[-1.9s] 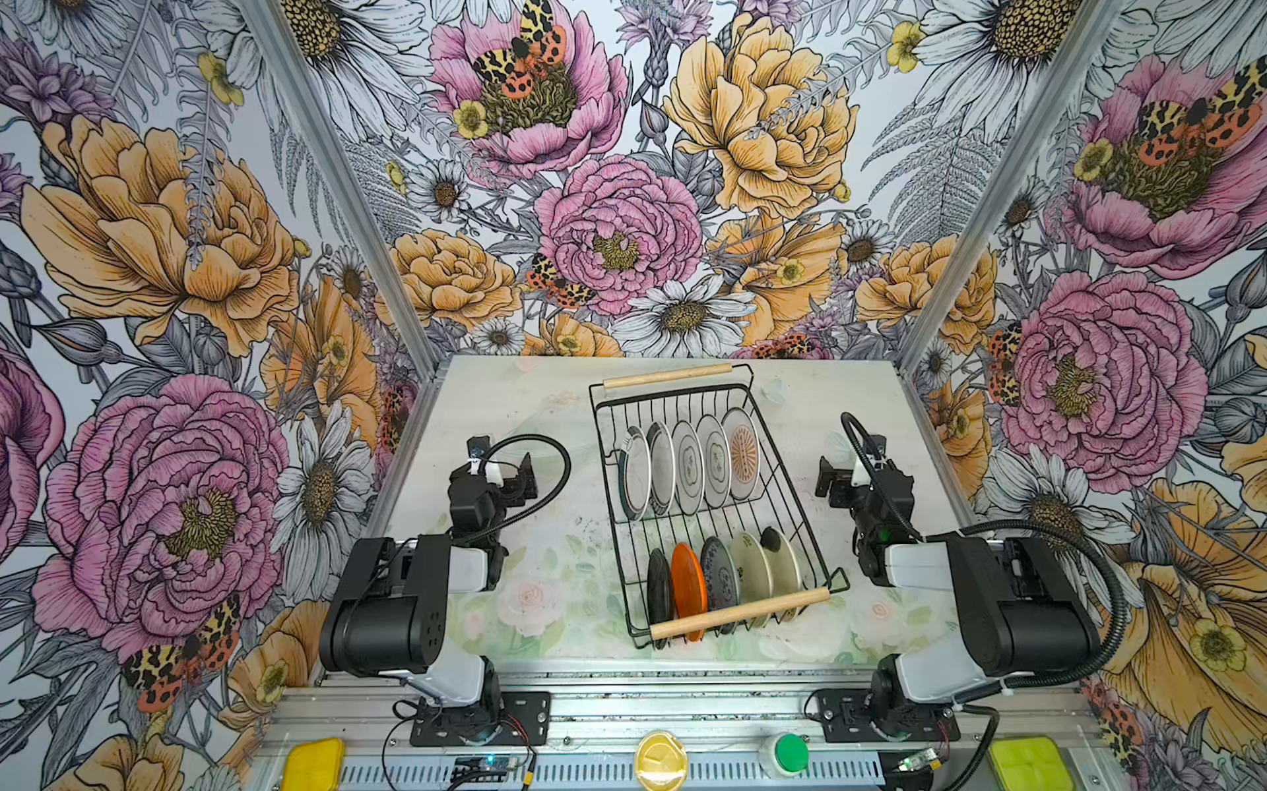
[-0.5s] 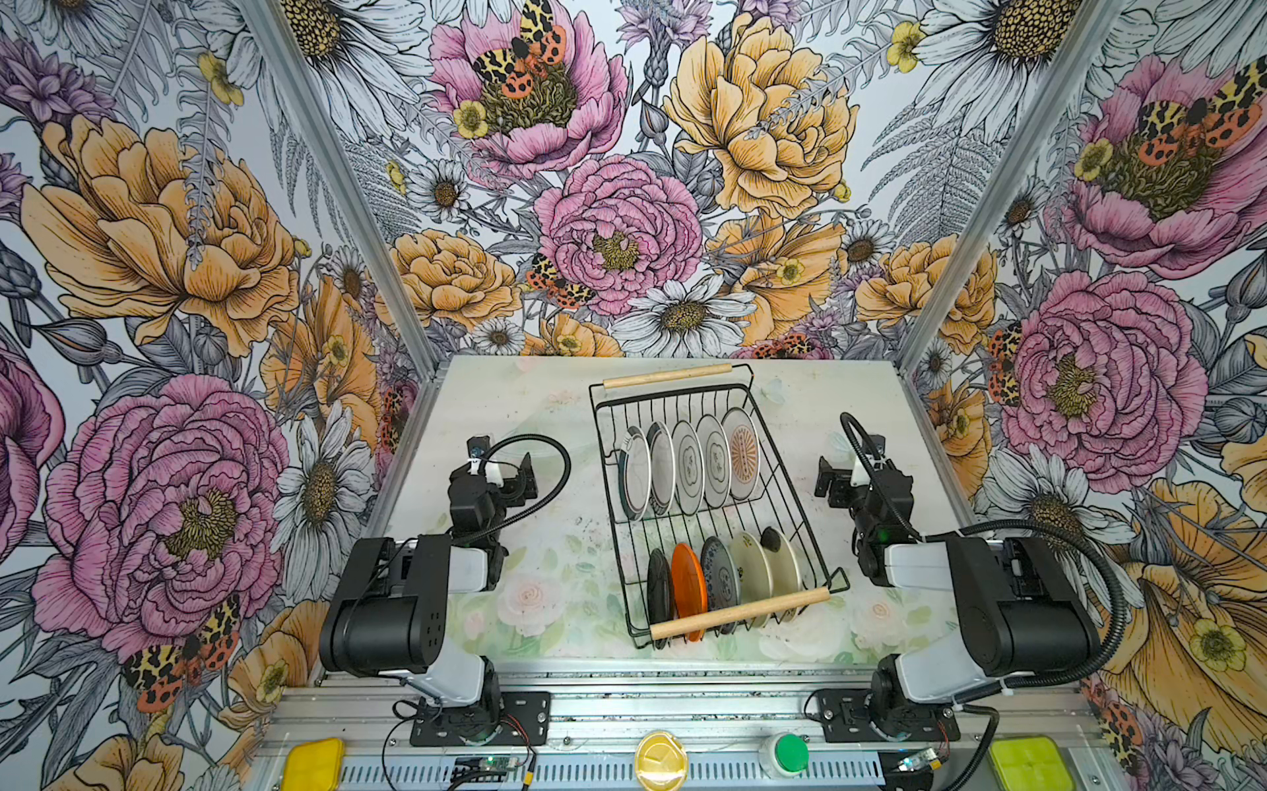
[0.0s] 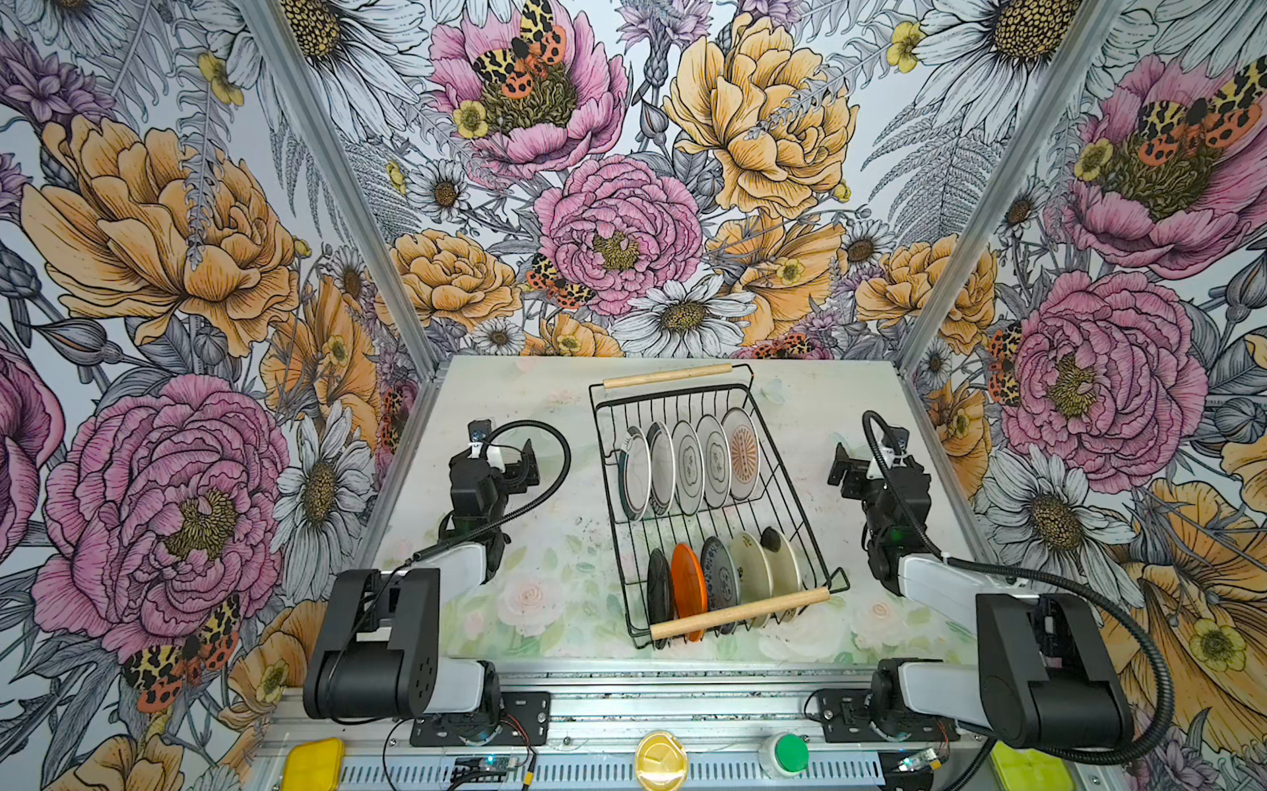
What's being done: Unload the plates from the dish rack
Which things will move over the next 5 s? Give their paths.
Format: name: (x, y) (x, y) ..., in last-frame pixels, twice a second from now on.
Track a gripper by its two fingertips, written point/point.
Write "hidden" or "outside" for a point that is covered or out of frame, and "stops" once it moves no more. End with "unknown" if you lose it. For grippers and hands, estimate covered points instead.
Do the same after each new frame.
black wire dish rack: (707, 502) (707, 502) (707, 502) (707, 502) (707, 502) (707, 502) (709, 500) (713, 491) (711, 479) (704, 469) (703, 467)
white plate with green rim: (659, 469) (659, 469) (659, 469) (659, 469) (659, 469) (659, 469) (660, 468) (661, 461) (656, 454) (647, 450) (642, 449)
robot's left gripper: (480, 446)/(530, 442) (480, 453)/(531, 443) (534, 465)/(583, 455) (574, 473)/(621, 468) (583, 478)/(627, 474) (584, 483)/(625, 477) (579, 484)/(613, 477) (587, 480)/(619, 473) (597, 474)/(623, 467) (604, 471)/(621, 466) (597, 484)/(628, 474)
robot's right gripper: (840, 446)/(893, 454) (856, 433)/(910, 449) (837, 457)/(881, 478) (814, 488)/(852, 503) (792, 504)/(823, 512) (791, 501)/(813, 505) (789, 491)/(806, 492) (790, 469)/(803, 467) (784, 445)/(792, 443) (766, 424)/(772, 422) (758, 404)/(777, 397)

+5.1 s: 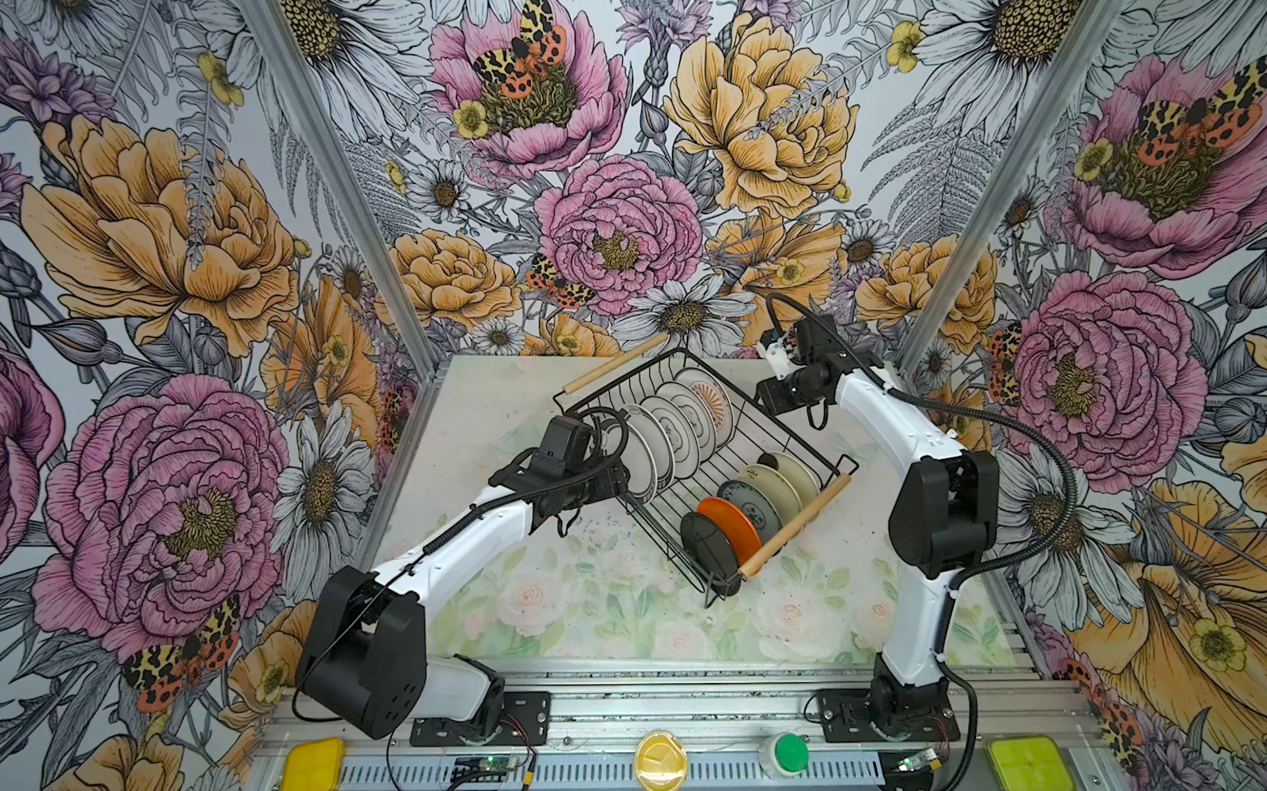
black wire dish rack: (703, 467) (703, 467) (703, 467) (703, 467) (703, 467) (681, 453) (672, 435) (665, 422) stops
white plate with green rim: (626, 459) (626, 459) (626, 459) (626, 459) (626, 459) (612, 457) (607, 445) stops
white plate with green rim: (641, 449) (641, 449) (641, 449) (641, 449) (641, 449) (628, 445) (621, 431) (615, 421) (612, 430) stops
robot's left gripper: (591, 485)/(628, 474) (539, 476)/(581, 460) (520, 437)/(559, 422) (529, 425)/(567, 413) (535, 420)/(569, 410) (543, 408)/(574, 399) (549, 388)/(575, 380) (543, 408)/(570, 400) (537, 422)/(571, 411) (527, 416)/(572, 402) (510, 433)/(555, 412)
robot's right gripper: (758, 402)/(781, 395) (815, 372)/(849, 372) (835, 443)/(869, 452) (824, 477)/(851, 488) (818, 484)/(838, 493) (806, 455)/(820, 462) (789, 404)/(800, 411) (785, 392)/(795, 397) (775, 400)/(791, 406) (778, 397)/(808, 407) (813, 390)/(861, 397)

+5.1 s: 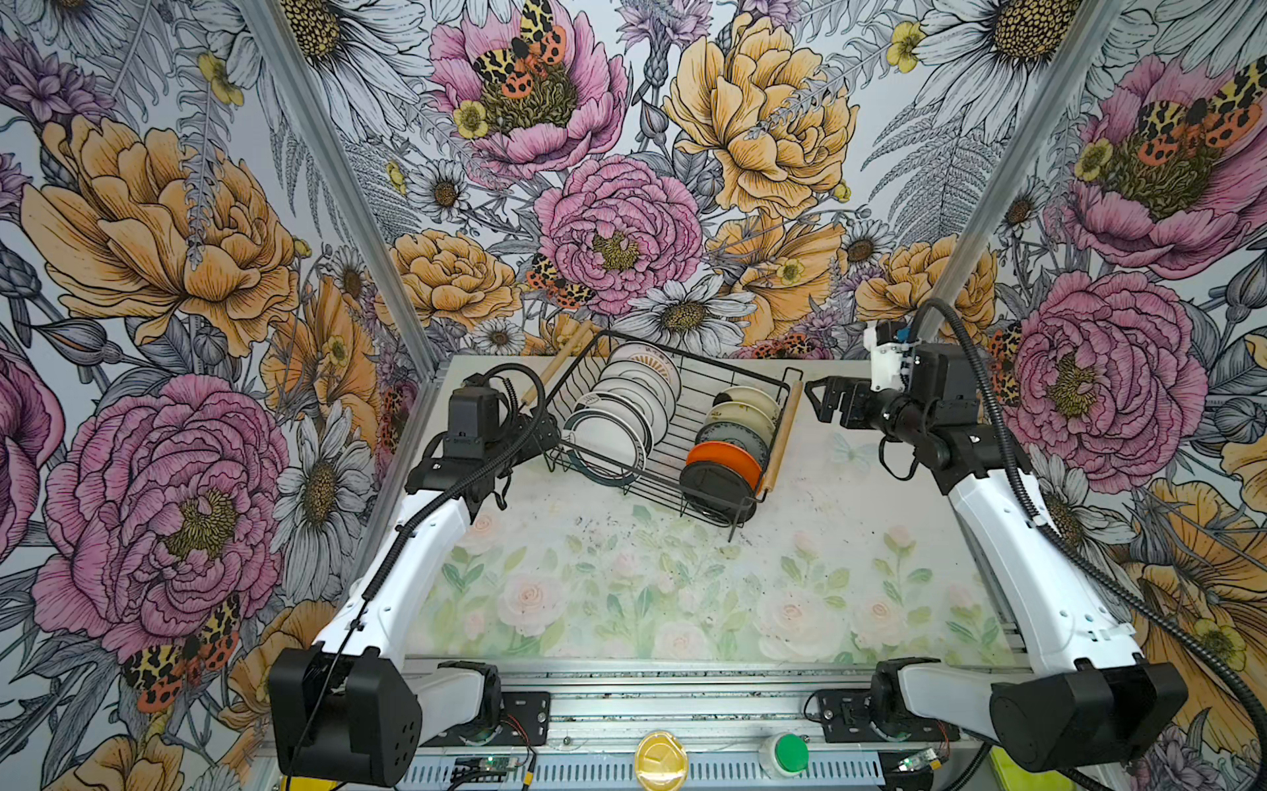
robot's left gripper: (510, 442)/(556, 420) (512, 467)/(557, 442) (498, 478)/(542, 450) (500, 475)/(543, 447) (503, 480)/(545, 453) stops
robot's right gripper: (806, 387)/(855, 390) (688, 397)/(730, 374) (642, 419)/(670, 402) (629, 437)/(650, 425) (620, 439)/(638, 428) (617, 437)/(633, 428) (618, 439)/(628, 433) stops

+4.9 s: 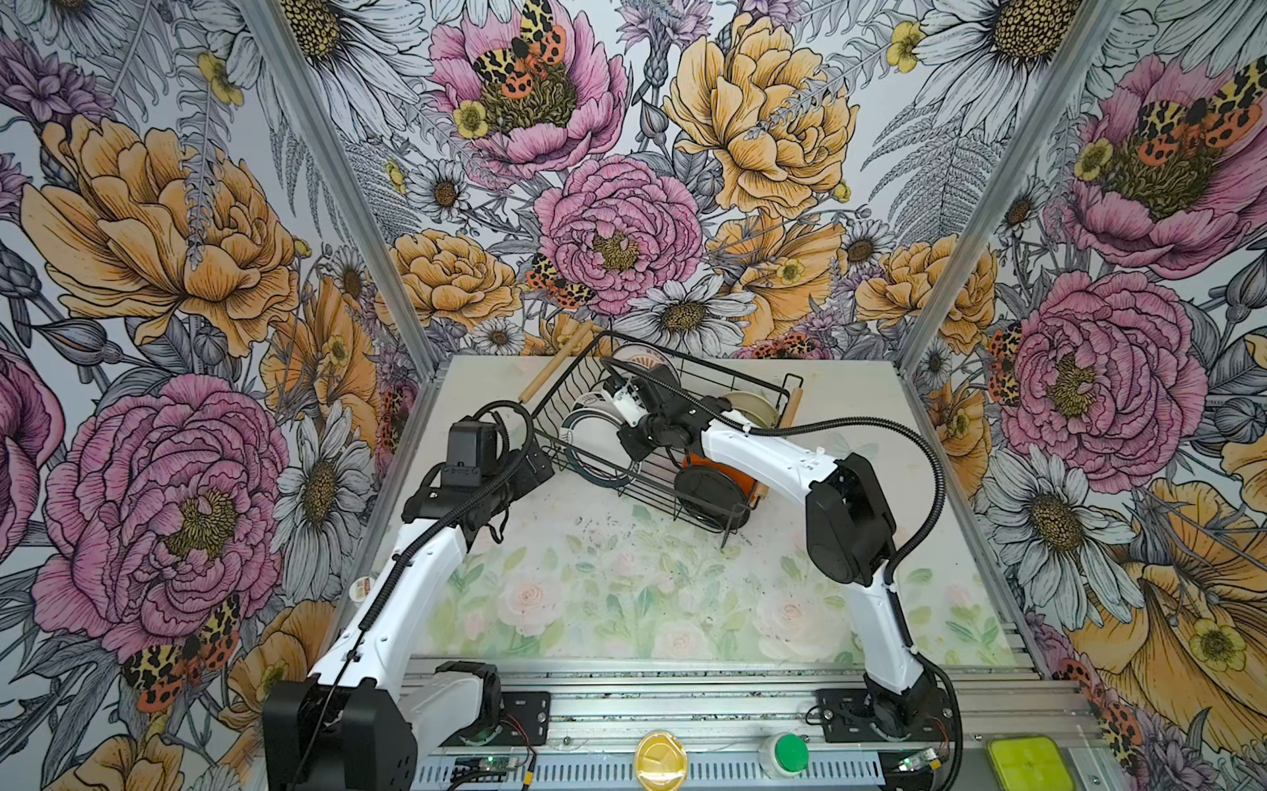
white plate with green rim: (600, 447) (608, 443) (618, 421) (637, 411) (673, 443) (675, 496) (630, 506) (616, 504) (618, 492) (598, 504) (544, 518)
robot's left gripper: (505, 487)/(547, 457) (511, 496)/(552, 466) (509, 496)/(552, 467) (515, 491)/(558, 464) (544, 494)/(588, 471) (561, 520)/(598, 501) (569, 525)/(597, 509) (579, 516)/(590, 509) (580, 495)/(582, 493) (556, 505)/(558, 503) (507, 526)/(508, 523)
robot's right gripper: (620, 436)/(623, 434) (629, 432)/(632, 430) (639, 411)/(642, 409) (660, 389)/(663, 387) (722, 439)/(725, 438) (710, 499)/(712, 499) (663, 508)/(665, 509) (649, 509)/(651, 510) (646, 503)/(655, 508) (645, 487)/(666, 494) (672, 436)/(702, 433)

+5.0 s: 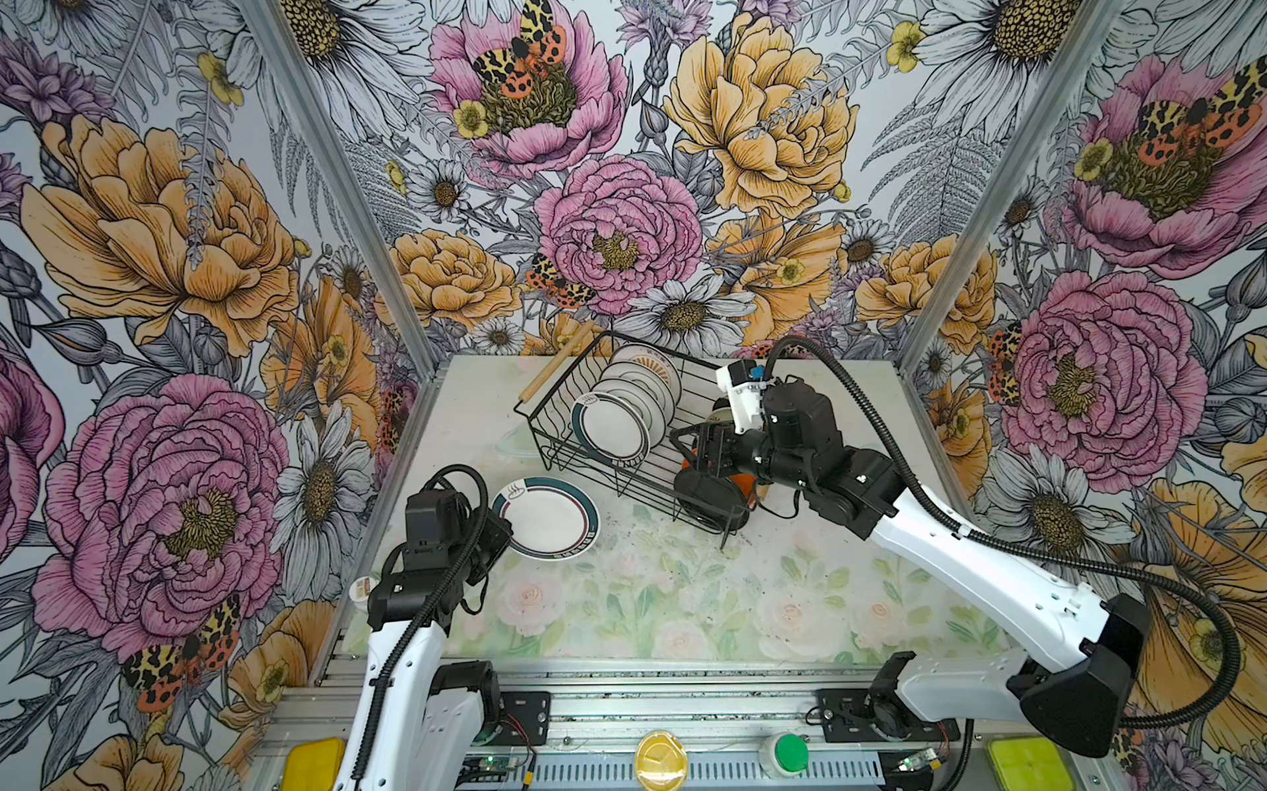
white plate with green rim: (544, 518) (521, 523) stops
robot's left gripper: (507, 526)/(508, 523) (486, 530)/(488, 527) (480, 537)/(482, 534) (477, 542)/(481, 536) (474, 555)/(482, 543) (471, 560)/(483, 539) (469, 561)/(486, 535) (470, 566)/(492, 529) (470, 559)/(498, 515) (471, 557)/(500, 512) (506, 530)/(542, 494)
robot's right gripper: (672, 436)/(701, 433) (705, 418)/(741, 411) (692, 422)/(728, 413) (672, 428)/(705, 417) (663, 439)/(693, 427) (650, 475)/(676, 460) (637, 528)/(662, 511) (652, 526)/(677, 514) (688, 511)/(715, 504) (681, 514)/(703, 502) (659, 403)/(684, 390)

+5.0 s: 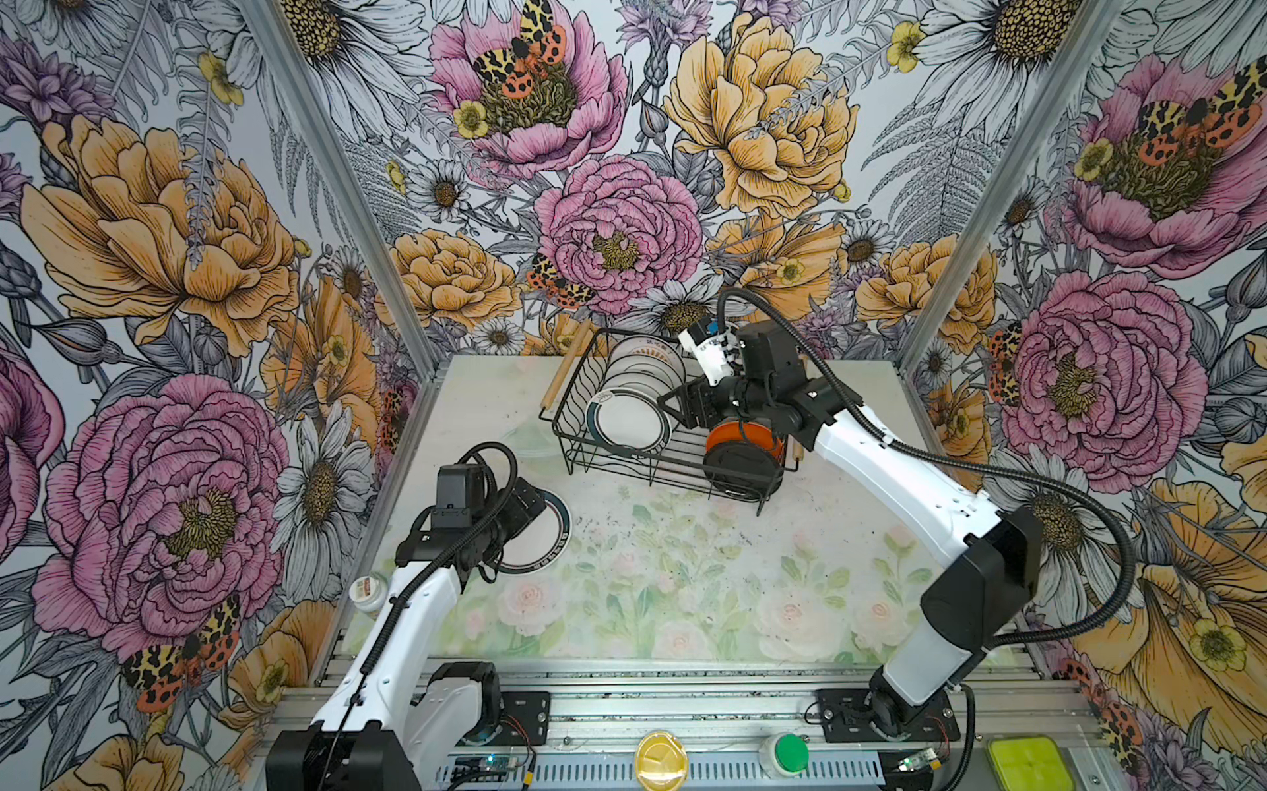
white plate with green rim: (626, 421) (626, 421) (626, 421) (626, 421) (626, 421) (626, 421) (626, 416) (635, 382) (701, 385) (746, 457) (737, 530)
robot's left gripper: (506, 530)/(542, 494) (510, 527)/(547, 494) (509, 526)/(547, 493) (507, 524)/(546, 492) (507, 523)/(546, 493) (507, 524)/(546, 493) (504, 524)/(543, 494) (500, 528)/(539, 496) (527, 535)/(570, 509) (564, 530)/(608, 515) (600, 554)/(642, 548)
robot's right gripper: (659, 403)/(684, 390) (652, 415)/(675, 404) (649, 413)/(667, 403) (647, 413)/(658, 402) (649, 413)/(652, 410) (650, 412)/(651, 409) (652, 404)/(654, 401) (664, 373)/(666, 370) (732, 378)/(735, 375) (788, 483)/(790, 482) (760, 551)/(761, 552)

